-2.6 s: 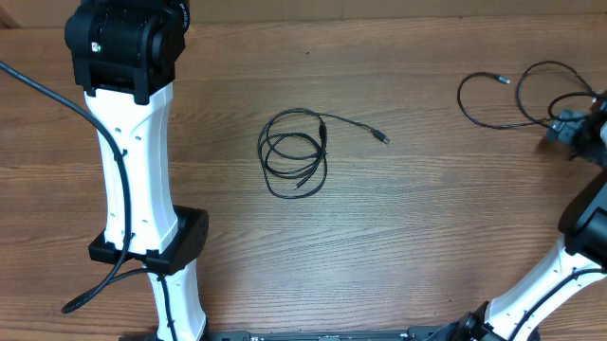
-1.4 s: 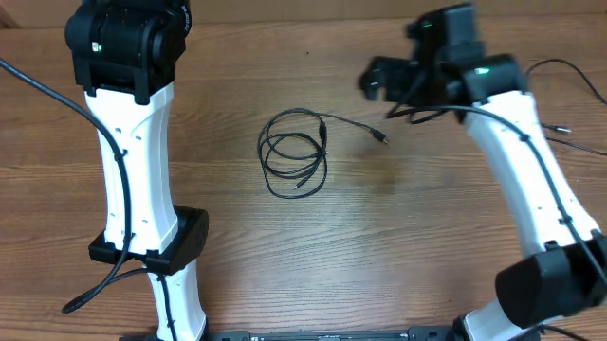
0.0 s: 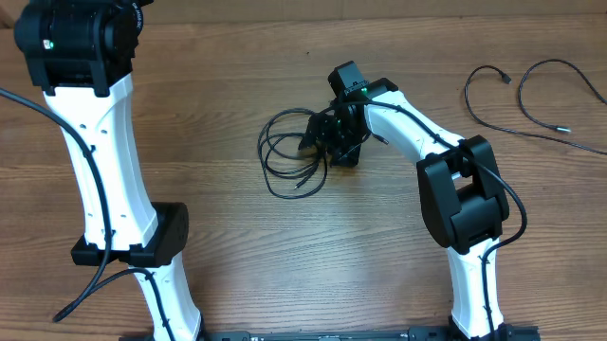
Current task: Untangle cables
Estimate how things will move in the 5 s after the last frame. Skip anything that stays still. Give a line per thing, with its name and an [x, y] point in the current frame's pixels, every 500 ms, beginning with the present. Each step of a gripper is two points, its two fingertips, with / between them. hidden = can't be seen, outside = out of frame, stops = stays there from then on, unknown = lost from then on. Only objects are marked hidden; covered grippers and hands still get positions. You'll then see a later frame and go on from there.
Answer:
thin black USB cable: [308, 148] [305, 146] [305, 134] [322, 107] [371, 90] [441, 93] [409, 108] [377, 123] stops
short black cable: [294, 156] [289, 153] [292, 138] [312, 111] [362, 93] [433, 94] [405, 115] [377, 135] stops
robot's right gripper: [304, 149]/[331, 162] [318, 152]/[318, 152] [311, 106]/[311, 106] [329, 38]/[329, 38] outside outside [336, 103]/[336, 103] [317, 111]/[357, 116] [339, 85]/[381, 91] [400, 51]/[447, 75] [374, 95]/[409, 124]

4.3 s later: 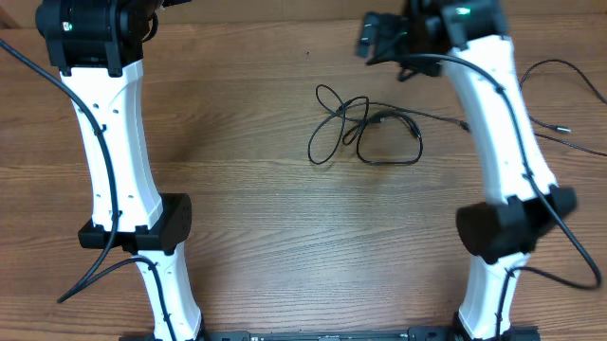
short black cable: [377, 135] [377, 135] [377, 135] [379, 135] [414, 115] [451, 135] hidden [596, 218] [595, 228] [594, 241] [594, 249]
robot's right gripper: [367, 47]/[414, 62] [382, 73]/[421, 101] [358, 112]/[390, 141] [367, 132]/[367, 132] [431, 39]/[431, 39] outside outside outside outside outside outside

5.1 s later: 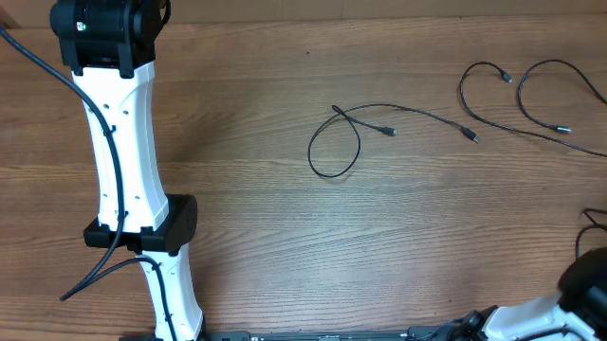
long black cable with silver plugs: [539, 107] [539, 107] [539, 107] [539, 107] [539, 107] [539, 107] [539, 107] [539, 107] [541, 108] [556, 105] [568, 100]
robot's right gripper: outside [495, 38]/[535, 67] [361, 116]/[402, 121] [423, 102]/[464, 118] [491, 80]/[515, 116] [463, 100]/[503, 110] [450, 93]/[490, 89] [437, 95]/[475, 88] [461, 90]/[461, 90] [504, 54]/[504, 54] [598, 2]/[598, 2]

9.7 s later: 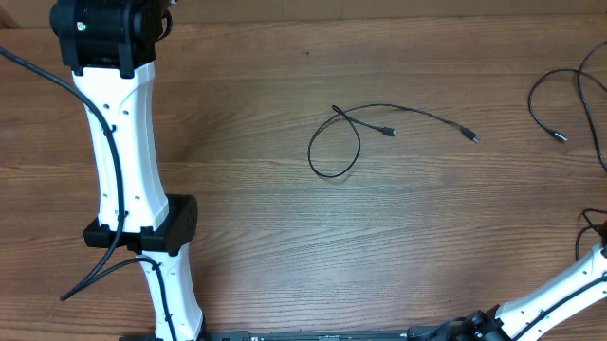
long black cable with silver plugs: [577, 100] [576, 100] [575, 98] [555, 78] [531, 57] stops
robot's left gripper: outside outside outside outside outside outside outside outside [60, 1]/outside stops
robot's right gripper: outside outside outside outside [586, 85]/outside [586, 64]/outside [424, 74]/[463, 84] [344, 123]/[386, 120] [340, 124]/[382, 116] [342, 144]/[374, 140] [374, 149]/[374, 149]

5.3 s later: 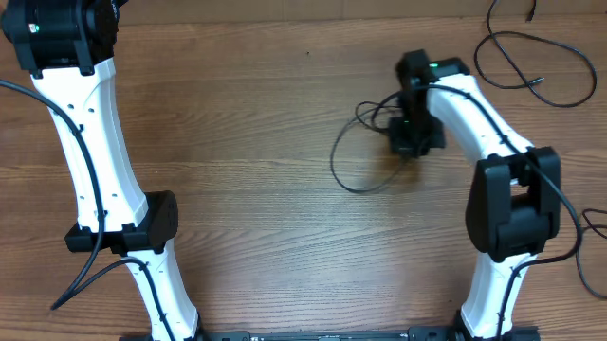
thin black USB cable: [391, 140] [450, 144] [463, 147] [474, 155] [487, 165] [497, 172] stops
robot's left gripper: [65, 3]/outside [71, 3]/outside [75, 1]/outside outside outside outside outside [100, 3]/outside [98, 3]/outside outside outside
robot's right gripper: [410, 156]/[410, 156] [490, 158]/[490, 158] [499, 173]/[499, 173] [535, 161]/[535, 161] [523, 211]/[527, 215] [508, 160]/[537, 198] [534, 114]/[554, 154] [540, 89]/[555, 129] [539, 74]/[544, 114] [553, 49]/[556, 90] [545, 55]/[548, 94]

